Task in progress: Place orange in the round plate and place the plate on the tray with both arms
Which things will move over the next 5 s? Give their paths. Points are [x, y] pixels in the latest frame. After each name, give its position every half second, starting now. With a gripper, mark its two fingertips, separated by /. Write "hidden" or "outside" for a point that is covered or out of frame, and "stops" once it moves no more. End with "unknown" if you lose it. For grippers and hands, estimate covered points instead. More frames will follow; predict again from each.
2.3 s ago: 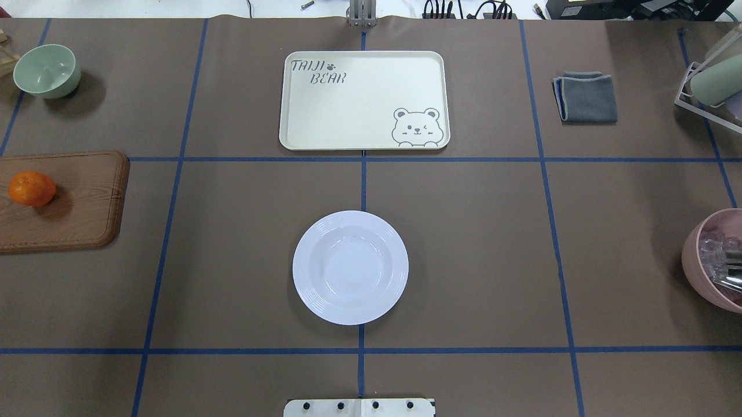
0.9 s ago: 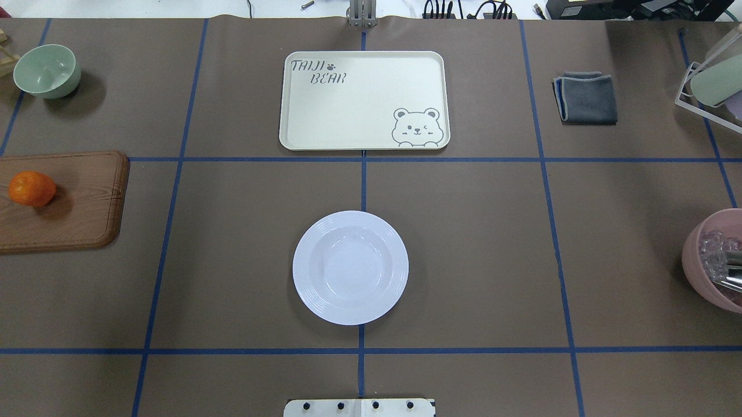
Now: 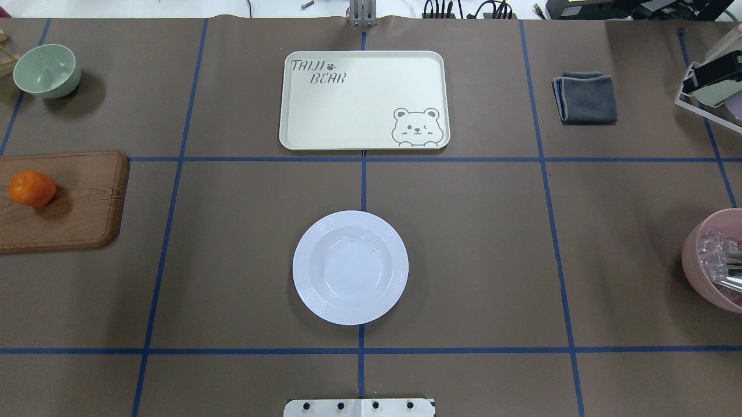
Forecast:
orange: [32, 189] [32, 189] [32, 189] [32, 189] [35, 189] [43, 187] [81, 151] [212, 173] hidden hidden hidden
robot's left gripper: outside outside outside/[32, 191] [24, 184]/[59, 192] [35, 189]/[68, 197] [49, 192]/[74, 199] [82, 162]/[111, 164] [202, 176]/[237, 171] [294, 231]/[329, 224] [338, 263]/[371, 256] [342, 265]/[377, 258]
robot's right gripper: [684, 89]/[731, 78] [607, 121]/[655, 119] [595, 131]/[642, 130] [593, 132]/[641, 130] [591, 134]/[639, 132] [590, 133]/[637, 132] [584, 131]/[631, 131] [552, 121]/[598, 131] [519, 127]/[561, 149] [486, 152]/[526, 177] [470, 168]/[510, 191]

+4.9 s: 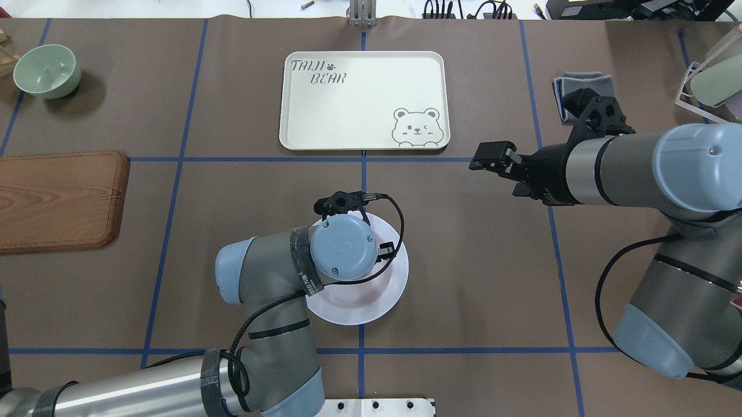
orange: hidden [357, 264] [357, 264] [357, 264] [357, 264] [357, 264] [357, 264] [357, 254] [356, 240] [356, 226] [356, 192]
round white plate: [350, 268] [350, 268] [350, 268] [350, 268] [350, 268] [350, 268] [350, 268] [350, 261] [349, 252] [348, 242] [348, 211]
robot's left gripper: [343, 265]/[375, 258] [336, 253]/[381, 247] [225, 185]/[272, 184] [92, 130]/[140, 139] outside outside outside outside outside outside outside
robot's right gripper: [473, 164]/[514, 188] [461, 177]/[501, 200] [429, 210]/[466, 235] [409, 251]/[438, 283] [401, 267]/[424, 301] [397, 271]/[418, 303] [384, 274]/[405, 305] [379, 277]/[394, 298] [383, 275]/[387, 283] [383, 259]/[385, 262] [384, 235]/[385, 238]

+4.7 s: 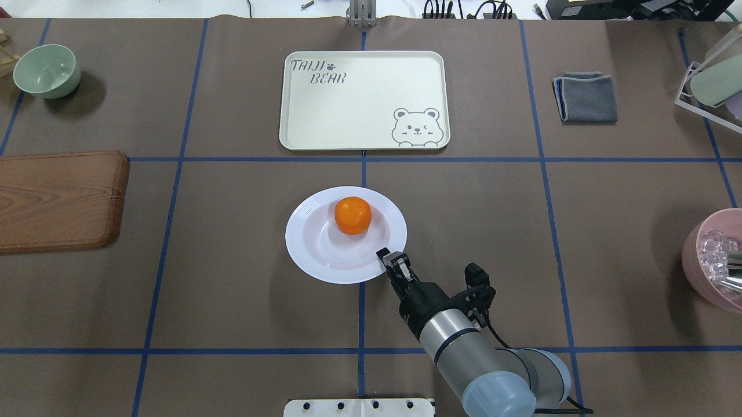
orange: [352, 215] [358, 172] [368, 115] [365, 85] [365, 62] [367, 56] [368, 64] stops
round white plate: [345, 234] [350, 191] [361, 131] [359, 98] [358, 73] [359, 67] [358, 75] stops
robot's right gripper: [382, 250]/[383, 253] [388, 211]/[388, 214] [393, 149]/[394, 153] [382, 114]/[384, 117] [377, 84]/[378, 87] [379, 86]/[380, 90] [367, 87]/[382, 113] [391, 85]/[426, 110] [518, 65]/[566, 68] [692, 67]/[741, 56] outside

